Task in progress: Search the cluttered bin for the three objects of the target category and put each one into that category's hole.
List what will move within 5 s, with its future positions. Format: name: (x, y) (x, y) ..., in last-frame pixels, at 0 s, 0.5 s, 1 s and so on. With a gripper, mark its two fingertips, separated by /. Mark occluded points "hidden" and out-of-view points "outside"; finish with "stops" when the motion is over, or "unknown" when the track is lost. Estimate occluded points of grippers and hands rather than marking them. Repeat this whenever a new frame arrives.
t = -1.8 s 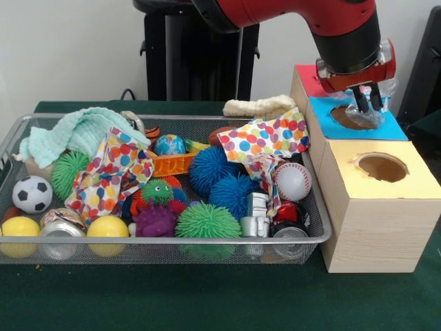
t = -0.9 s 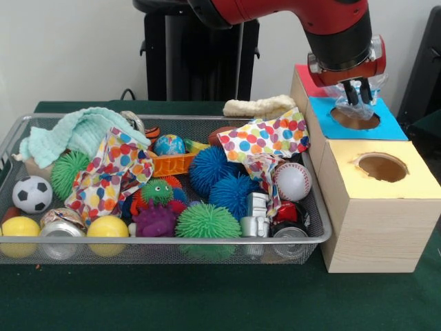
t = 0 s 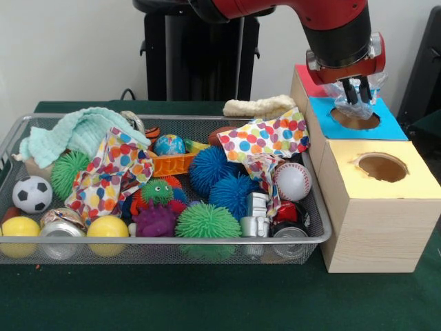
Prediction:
clear plastic bottle with blue label: (360, 94) (360, 92) (360, 92) (362, 91) (364, 90) (363, 91) (361, 91) (359, 91) (356, 86) (356, 81) (356, 76)
gripper: (357, 105)/(356, 105) (359, 102)/(357, 103) (358, 102)/(357, 102) (359, 102)/(358, 102) (363, 101)/(361, 102) (360, 101)/(359, 102) (358, 102)/(357, 102) (356, 102)/(354, 102) (353, 96)/(352, 96) (354, 91)/(353, 91) (354, 86)/(353, 86)

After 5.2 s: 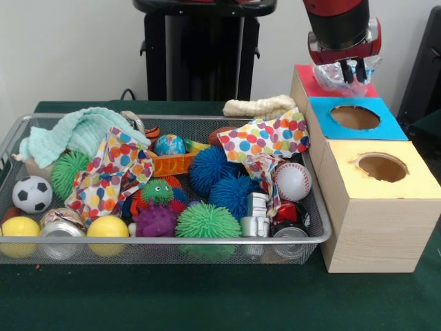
gripper: (354, 84)/(352, 85) (352, 85)/(351, 85) (352, 88)/(351, 88) (350, 91)/(349, 91) (353, 92)/(351, 92) (352, 95)/(351, 95) (364, 93)/(340, 97) (365, 93)/(340, 98) (365, 93)/(340, 97) (368, 85)/(342, 90) (370, 76)/(343, 82)

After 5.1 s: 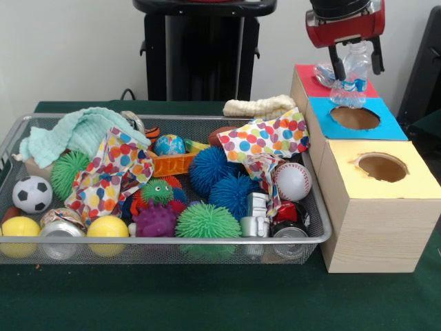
gripper: (370, 76)/(343, 81) (367, 76)/(340, 81) (356, 57)/(330, 62) (341, 35)/(316, 39) (334, 30)/(310, 34) (324, 48)/(302, 50) (321, 60)/(300, 62) (320, 63)/(299, 66) (319, 62)/(298, 65) (326, 56)/(305, 61) (330, 50)/(310, 55)

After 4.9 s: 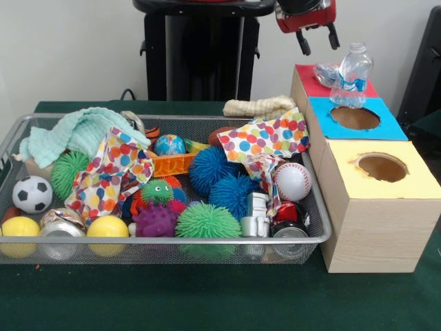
gripper: (330, 51)/(310, 56) (331, 50)/(311, 55) (333, 50)/(313, 55) (331, 55)/(311, 59) (328, 59)/(309, 63) (329, 59)/(310, 63) (331, 59)/(312, 63) (332, 64)/(313, 68) stops

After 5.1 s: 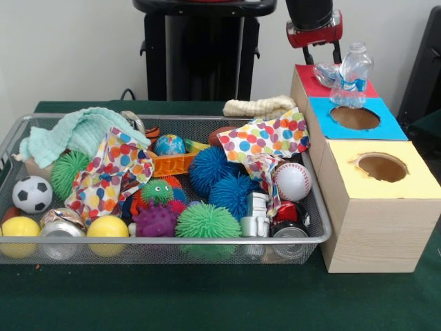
gripper: (333, 67)/(314, 71) (333, 67)/(314, 71) (333, 67)/(313, 71) (332, 67)/(312, 71) (330, 63)/(310, 67) (327, 59)/(306, 63) (330, 60)/(308, 63) (330, 60)/(309, 63) (331, 61)/(310, 64) (333, 61)/(312, 65) (335, 61)/(314, 64)

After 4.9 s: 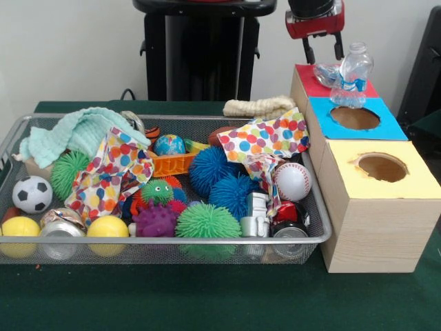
gripper: (334, 61)/(314, 64) (335, 61)/(315, 64) (336, 62)/(316, 65) (336, 62)/(316, 66) (336, 62)/(316, 66) (342, 61)/(321, 65) (349, 63)/(328, 67) (350, 66)/(329, 70) (348, 66)/(327, 70) stops

